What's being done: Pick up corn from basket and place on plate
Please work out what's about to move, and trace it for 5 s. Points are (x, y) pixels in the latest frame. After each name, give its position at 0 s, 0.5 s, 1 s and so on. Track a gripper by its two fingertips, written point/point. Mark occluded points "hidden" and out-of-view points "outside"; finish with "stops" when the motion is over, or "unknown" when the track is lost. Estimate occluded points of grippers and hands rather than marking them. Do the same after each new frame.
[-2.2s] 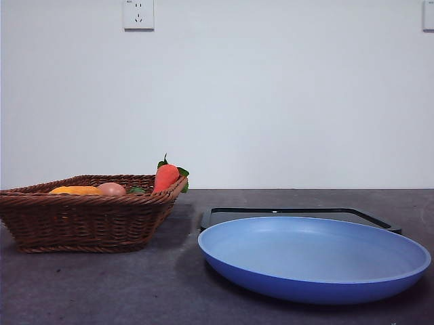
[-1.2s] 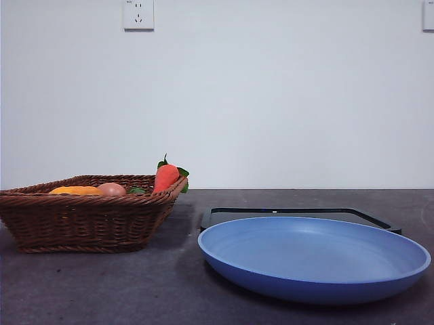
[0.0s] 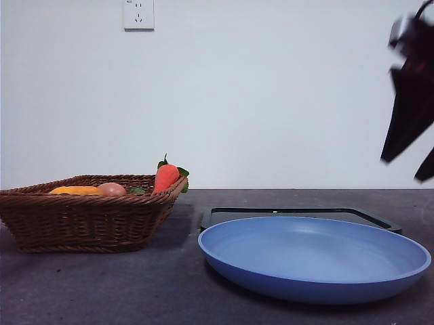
blue plate: (314, 259) (314, 259) (307, 190) (311, 100) (315, 97) (312, 101) (295, 120) (269, 156) (270, 158) (278, 167) (295, 192)
orange-yellow corn cob: (77, 198) (77, 198) (77, 198) (77, 198) (77, 198) (81, 179) (124, 119) (241, 108) (250, 143) (269, 154) (310, 184)
left gripper: outside outside outside (29, 137)/(75, 129) (58, 196)/(97, 198) (68, 178)/(98, 182) (109, 113)/(143, 116) (222, 105)/(264, 98) (232, 137)/(274, 132) (233, 116)/(275, 98) (225, 70)/(266, 47)
right gripper: (384, 161)/(418, 180) (369, 244)/(393, 252) (375, 180)/(381, 185) (374, 89)/(380, 94) (378, 86)/(384, 91) (374, 90)/(380, 94) (358, 112)/(363, 116) (333, 153)/(338, 157) (334, 155)/(340, 159) (342, 162)/(348, 166) (356, 184)/(361, 189)

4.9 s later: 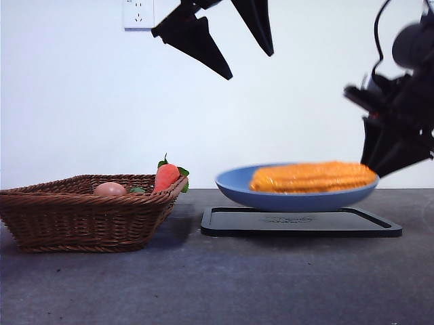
blue plate: (297, 187) (290, 205) (290, 209) stops
orange-yellow corn cob: (313, 179) (301, 198) (299, 202) stops
left gripper: (230, 79)/(271, 56) (213, 50)/(252, 24) (203, 47)/(241, 21) (181, 54)/(215, 35) (175, 56)/(188, 49) (193, 42)/(198, 39) (206, 27)/(210, 23) outside outside outside outside
right gripper: (360, 178)/(366, 183) (346, 200)/(351, 203) (341, 203)/(358, 216) (358, 101)/(380, 117) (388, 36)/(400, 40) (394, 32)/(402, 34) (388, 34)/(396, 36) (376, 32)/(384, 35) (358, 27)/(366, 30) (339, 17)/(346, 21) (322, 2)/(329, 6)

